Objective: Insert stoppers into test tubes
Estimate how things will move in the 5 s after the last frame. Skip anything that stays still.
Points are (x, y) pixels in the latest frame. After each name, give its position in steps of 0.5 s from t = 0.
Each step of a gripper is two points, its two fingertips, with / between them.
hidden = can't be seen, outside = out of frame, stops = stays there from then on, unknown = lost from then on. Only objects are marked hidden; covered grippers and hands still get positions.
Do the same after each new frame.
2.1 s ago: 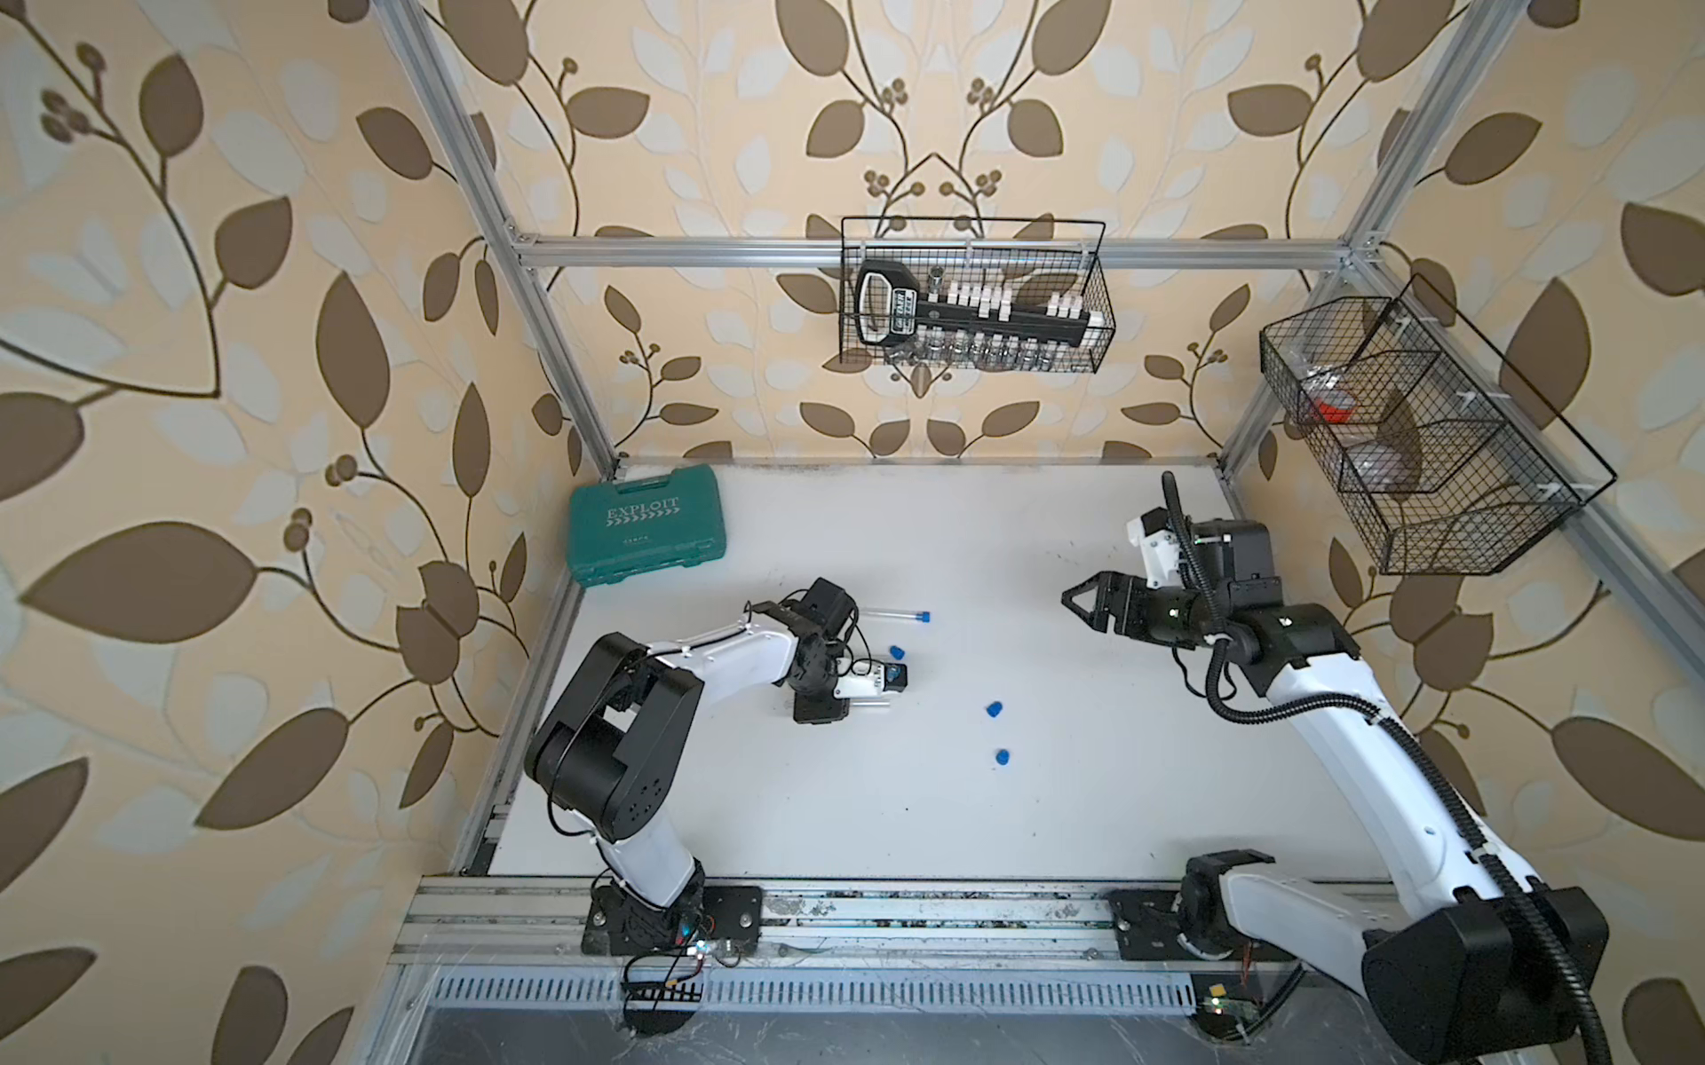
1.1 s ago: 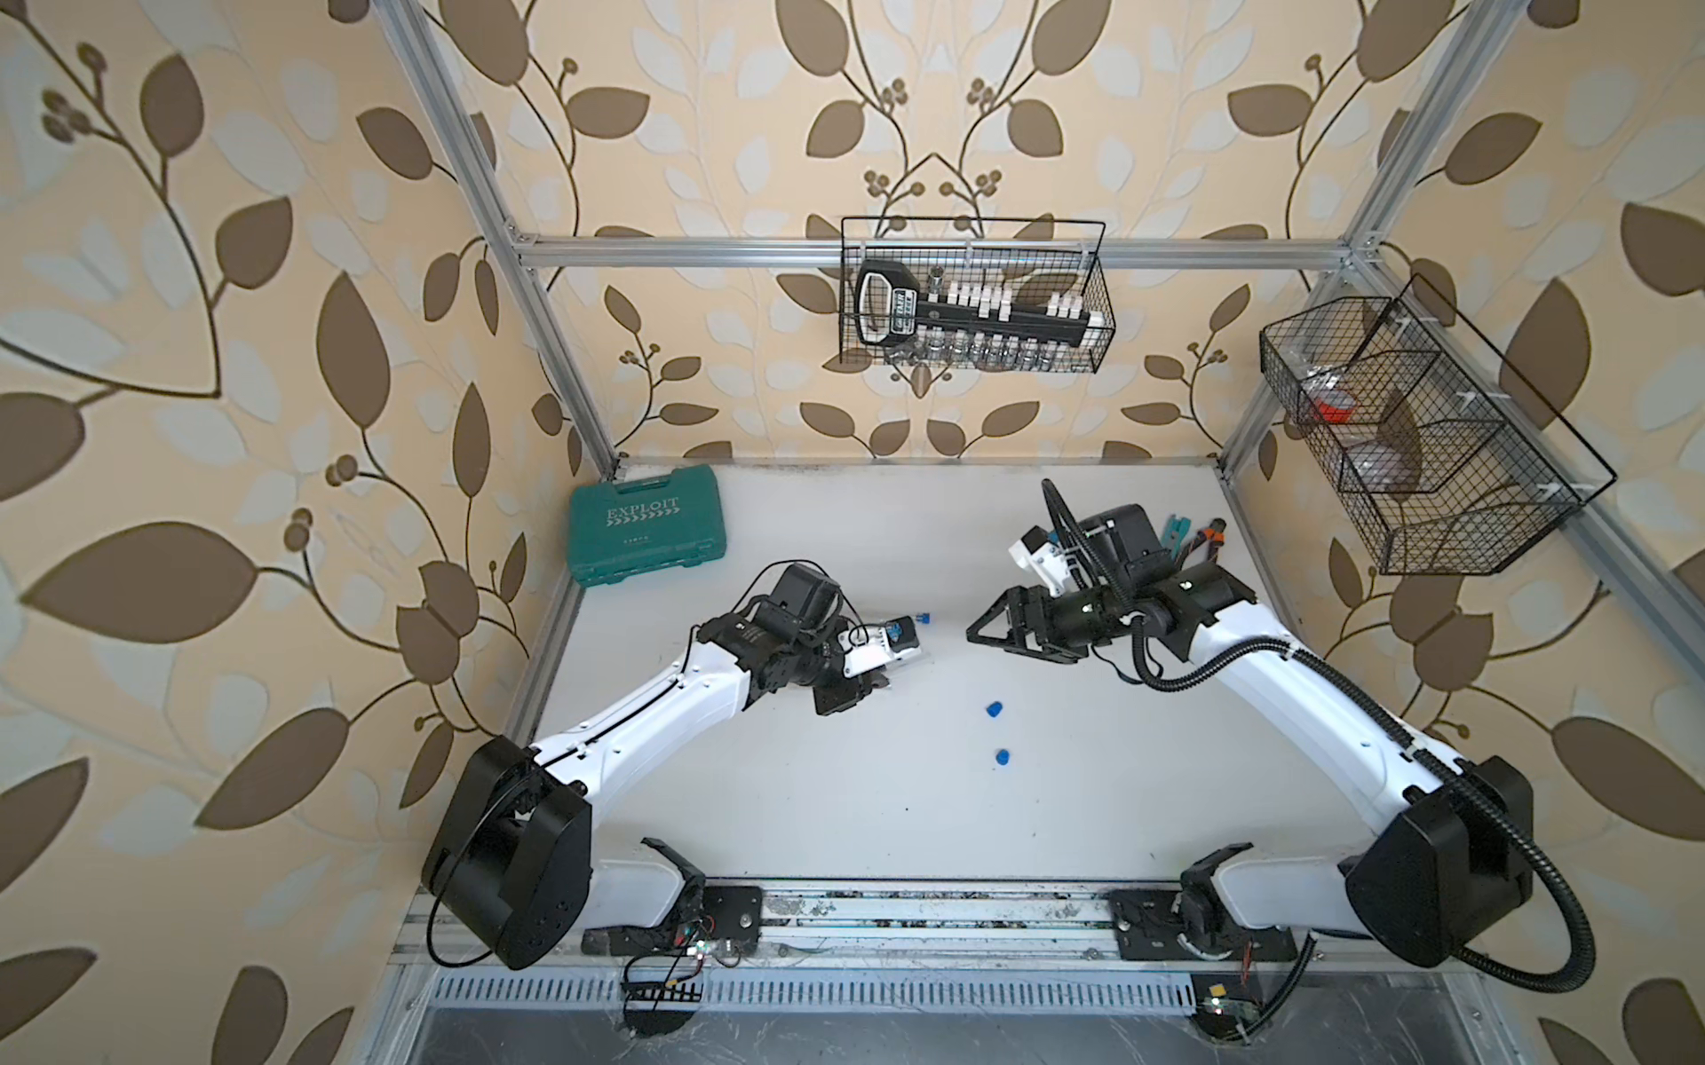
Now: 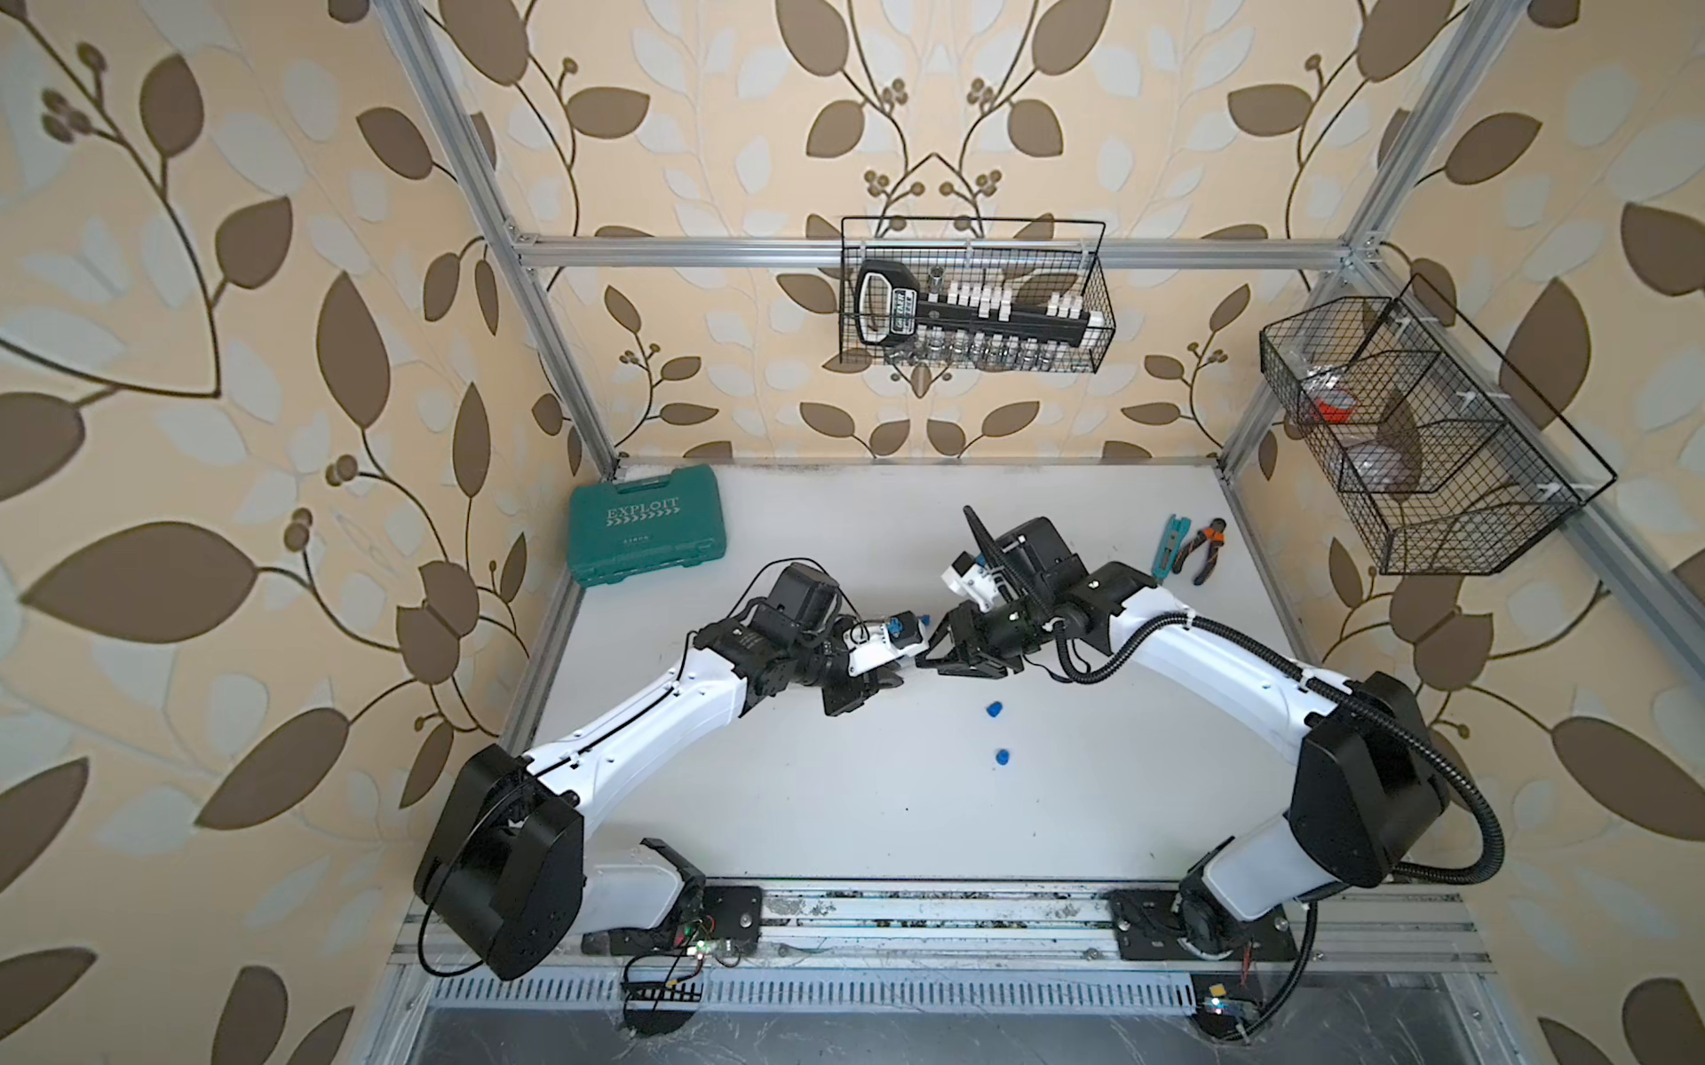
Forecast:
clear test tube: (887, 674) (887, 674) (887, 674) (880, 675) (877, 674) (872, 668) (859, 654) (825, 633) (810, 631) stops
robot's left gripper: (896, 671)/(898, 679) (896, 671)/(898, 679) (895, 669)/(898, 682) (889, 675)/(892, 693) (889, 675)/(891, 684) (883, 671)/(885, 679) (848, 650)/(853, 657) (808, 632)/(816, 636) stops
robot's right gripper: (918, 661)/(937, 669) (919, 661)/(931, 666) (920, 662)/(924, 664) (916, 659)/(919, 661) (916, 659)/(919, 661) (948, 624)/(966, 626) (933, 655)/(950, 638) (911, 670)/(925, 651) (899, 663)/(912, 646) stops

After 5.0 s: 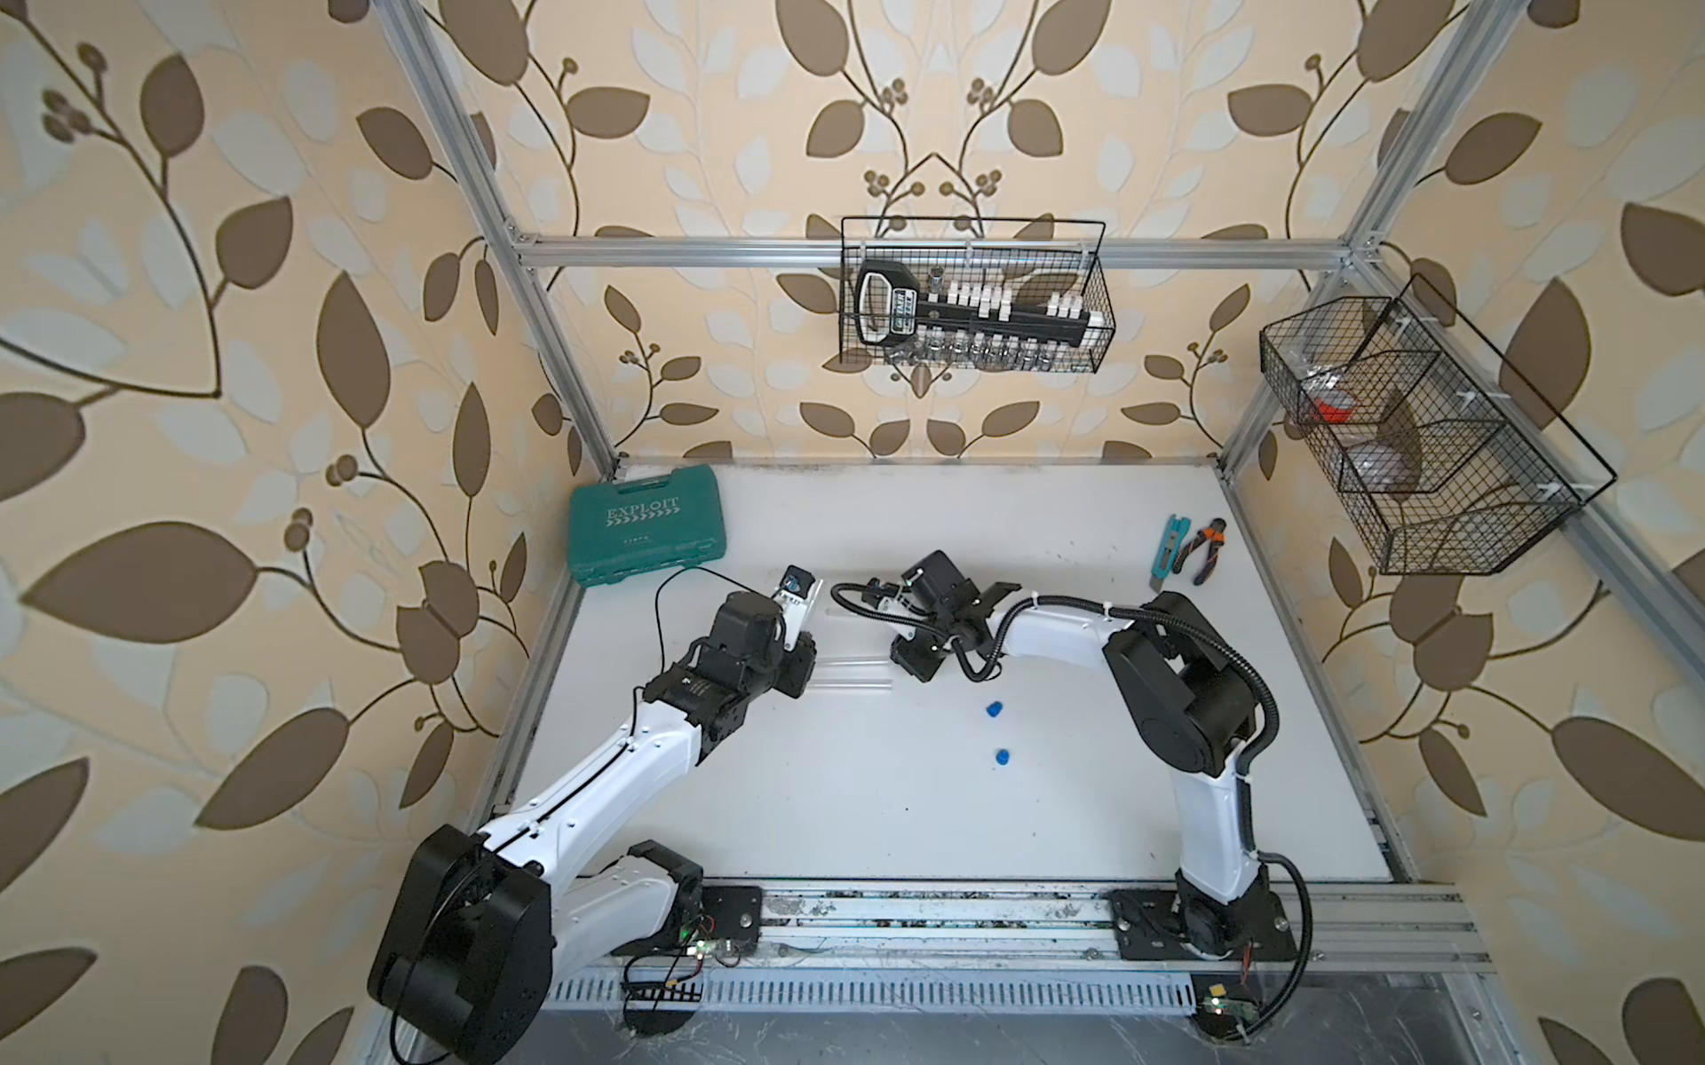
clear test tube: (810, 631) (810, 631) (822, 658) (835, 686) (861, 695) (871, 698) (871, 695) (871, 695) (874, 698) stops
blue stopper: hidden hidden hidden (940, 687) (930, 698) (922, 700) (922, 700) (922, 700) (919, 703) (919, 706) (923, 717)
robot's left gripper: (796, 633)/(804, 637) (797, 633)/(804, 637) (812, 636)/(818, 643) (836, 670)/(837, 680) (856, 685)/(855, 695) stops
robot's right gripper: (894, 659)/(901, 649) (896, 656)/(899, 651) (920, 619)/(923, 614) (948, 689)/(950, 684) (936, 706)/(938, 701) (928, 708)/(929, 703) (929, 707)/(931, 702) (926, 706)/(928, 701) (925, 708)/(927, 704) stops

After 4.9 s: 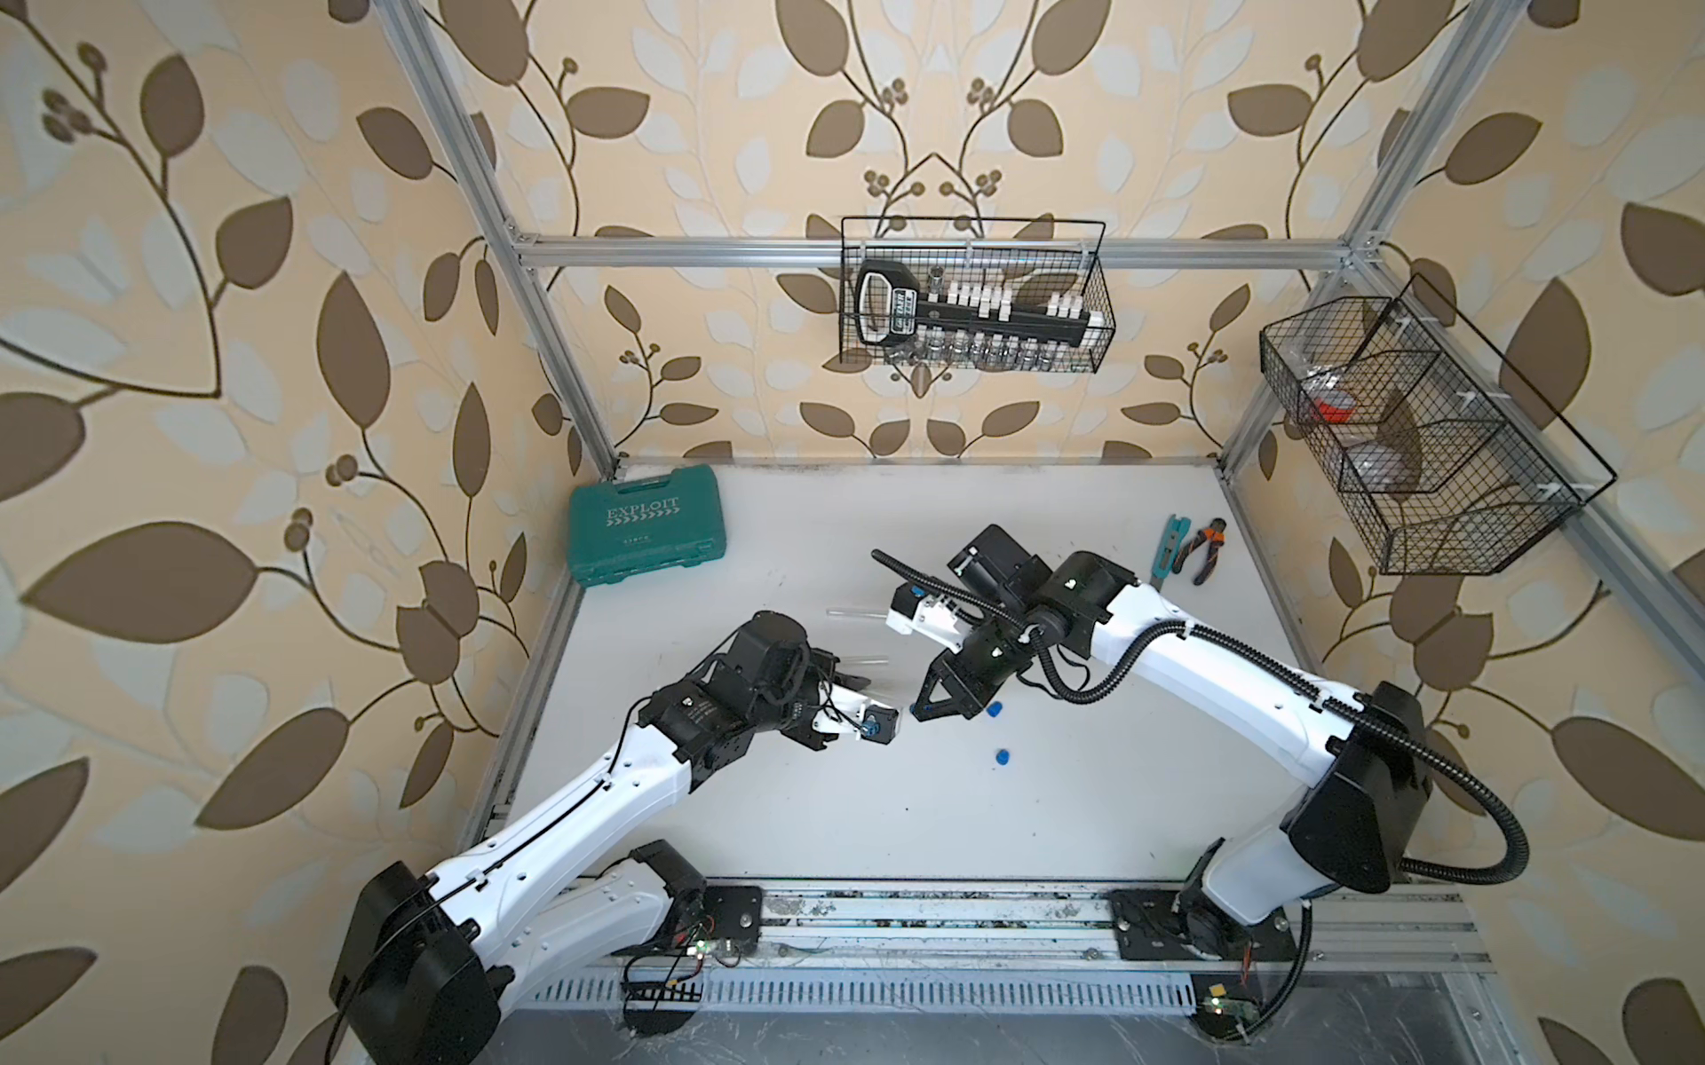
clear test tube: (874, 700) (904, 733) (922, 689) (936, 633) stops
blue stopper: (916, 708) (952, 750) (959, 666) (950, 592) (953, 588) (954, 591) (956, 596) stops
robot's left gripper: (869, 686)/(867, 696) (912, 713)/(909, 723) (920, 678)/(922, 688) (943, 626)/(949, 634) (952, 629)/(957, 638) (954, 626)/(959, 635) stops
robot's right gripper: (915, 712)/(916, 710) (862, 656)/(876, 642) (990, 554)/(1005, 554) (1003, 551)/(1006, 590) (963, 576)/(966, 607) (954, 581)/(957, 606) (953, 581)/(955, 603) (957, 586)/(959, 604) stops

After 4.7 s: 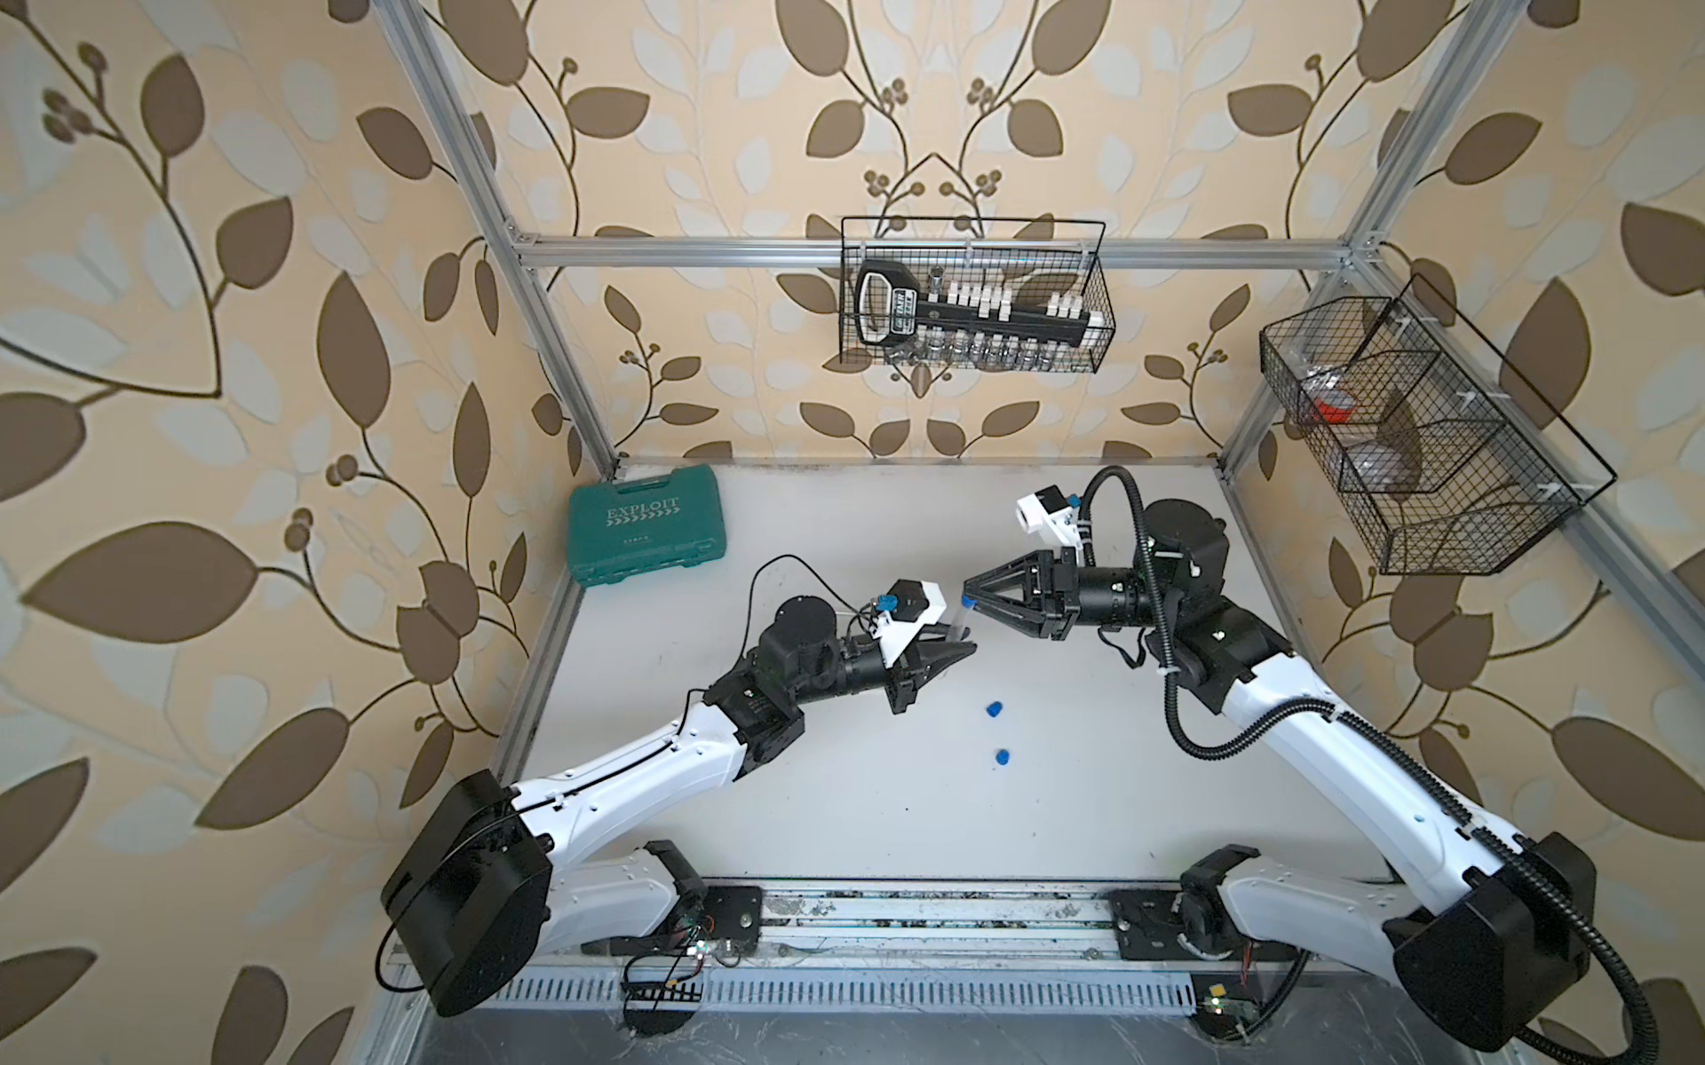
clear test tube: (951, 639) (940, 635) (914, 636) (874, 642) (857, 634) stops
blue stopper: (967, 602) (963, 598) (949, 612) (924, 642) (907, 635) stops
robot's left gripper: (966, 625)/(970, 634) (963, 625)/(967, 634) (944, 657)/(947, 667) (867, 652)/(867, 661) (853, 639)/(851, 646) (844, 644)/(843, 651) (847, 634)/(846, 641) (848, 629)/(847, 642) (860, 610)/(858, 626) (842, 652)/(842, 670) (840, 680)/(838, 699)
robot's right gripper: (963, 594)/(964, 605) (969, 588)/(969, 605) (1032, 529)/(1023, 554) (1050, 581)/(1072, 605) (1052, 590)/(1077, 612) (1051, 595)/(1076, 617) (1051, 601)/(1076, 622) stops

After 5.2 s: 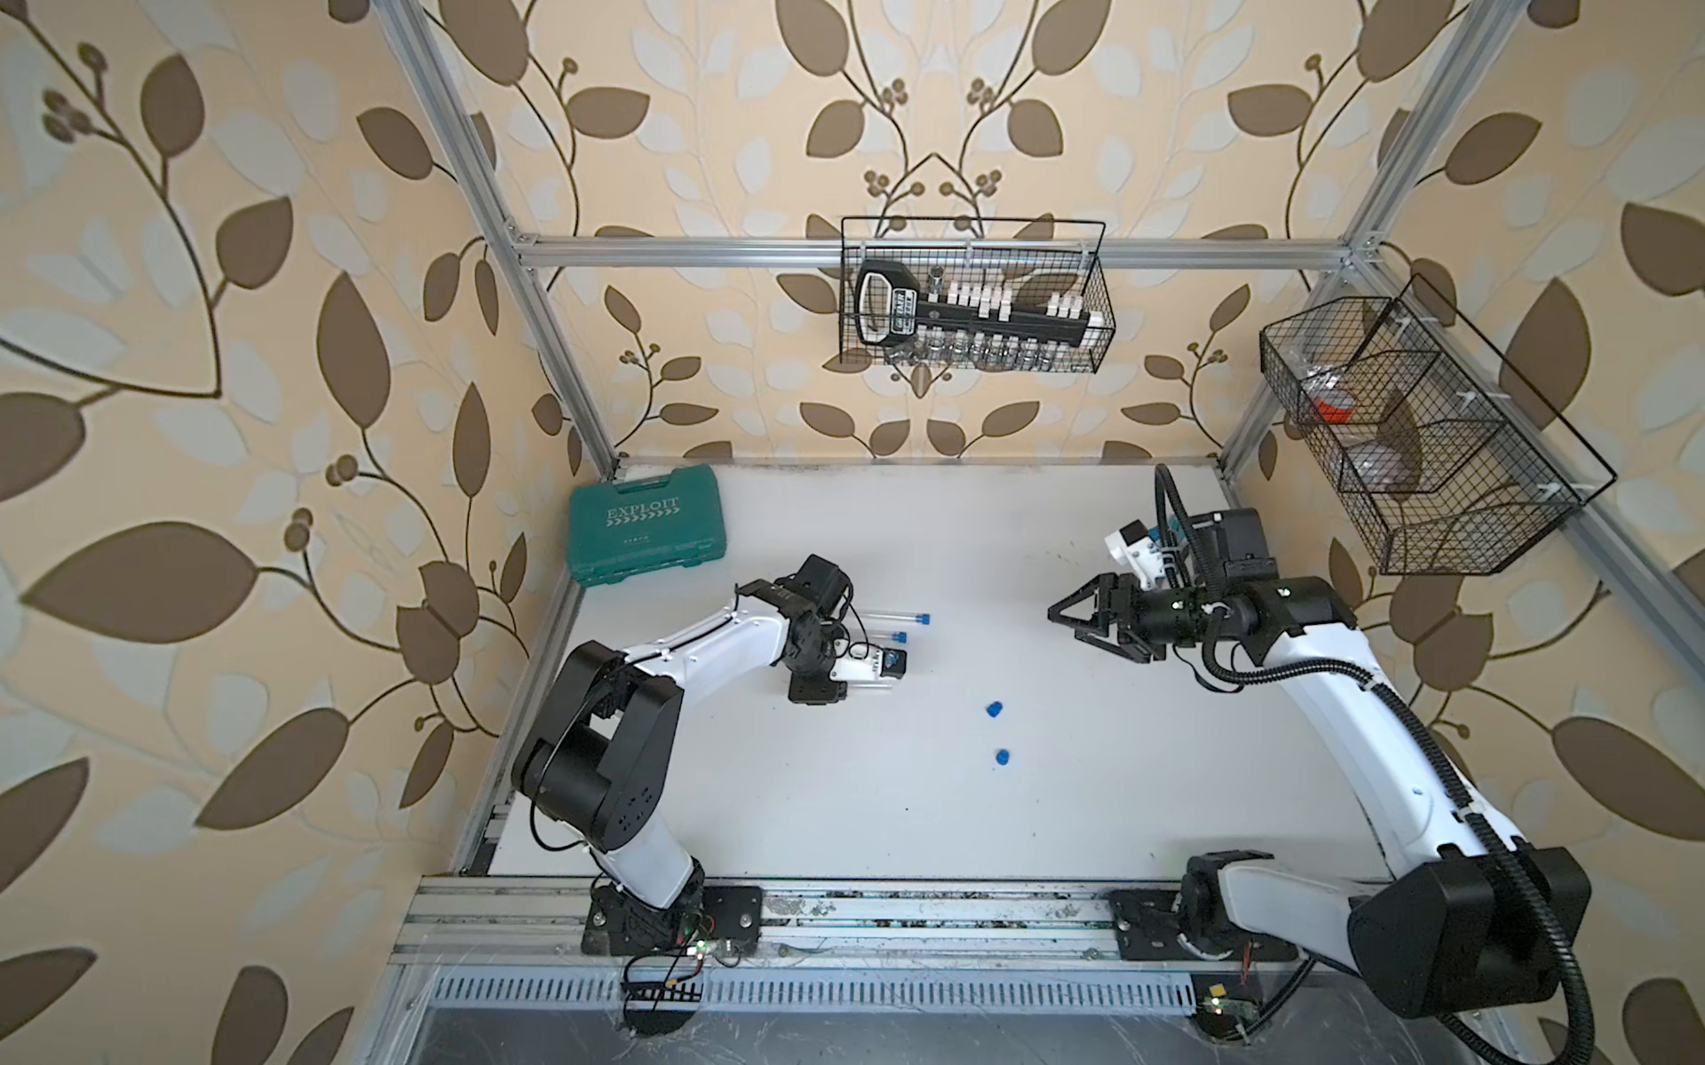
clear test tube: (839, 684) (839, 684) (839, 684) (839, 689) (845, 688) (869, 687) stops
robot's left gripper: (842, 676)/(840, 696) (842, 678)/(840, 698) (842, 682)/(840, 698) (842, 685)/(841, 693) (841, 689)/(841, 696) (887, 690)/(888, 698) stops
robot's right gripper: (1050, 613)/(1074, 632) (1050, 615)/(1073, 634) (1049, 617)/(1072, 635) (1049, 619)/(1072, 637) (1046, 625)/(1070, 643) (956, 672)/(986, 683) (919, 676)/(939, 682) (920, 677)/(930, 681) (920, 674)/(924, 676) stops

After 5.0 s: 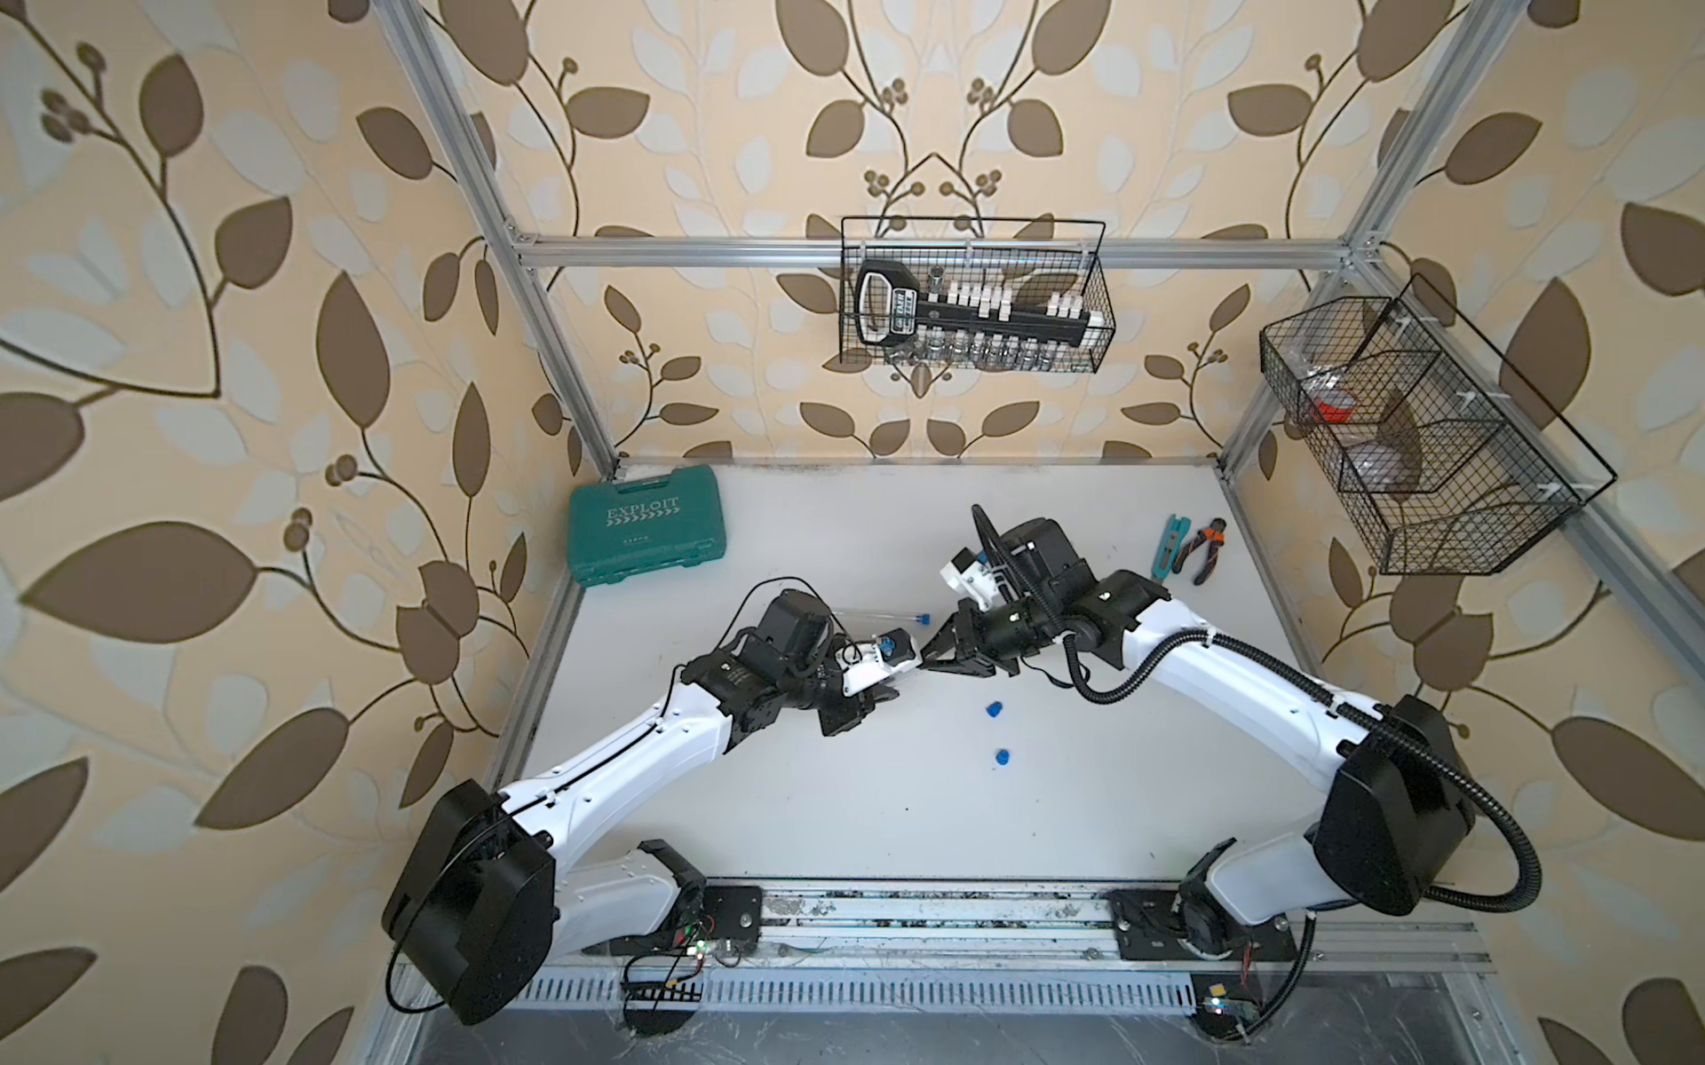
blue stopper: (994, 708) (994, 708) (994, 708) (994, 708) (994, 708) (994, 708) (994, 708) hidden (972, 682) (951, 699) (928, 710)
robot's left gripper: (892, 683)/(894, 691) (883, 677)/(886, 685) (873, 661)/(877, 668) (865, 663)/(870, 669) (861, 664)/(867, 670) (861, 663)/(866, 670) (862, 661)/(867, 667) (856, 659)/(861, 665) (852, 674)/(855, 682) (856, 692)/(856, 701) (858, 689)/(857, 697)
robot's right gripper: (919, 661)/(923, 663) (969, 637)/(993, 640) (1015, 681)/(1040, 662) (983, 690)/(1016, 700) (982, 702)/(1009, 717) (985, 707)/(1001, 716) (989, 711)/(1000, 717) (991, 701)/(999, 704) (972, 685)/(978, 681) (959, 709)/(961, 702) (933, 724)/(935, 716)

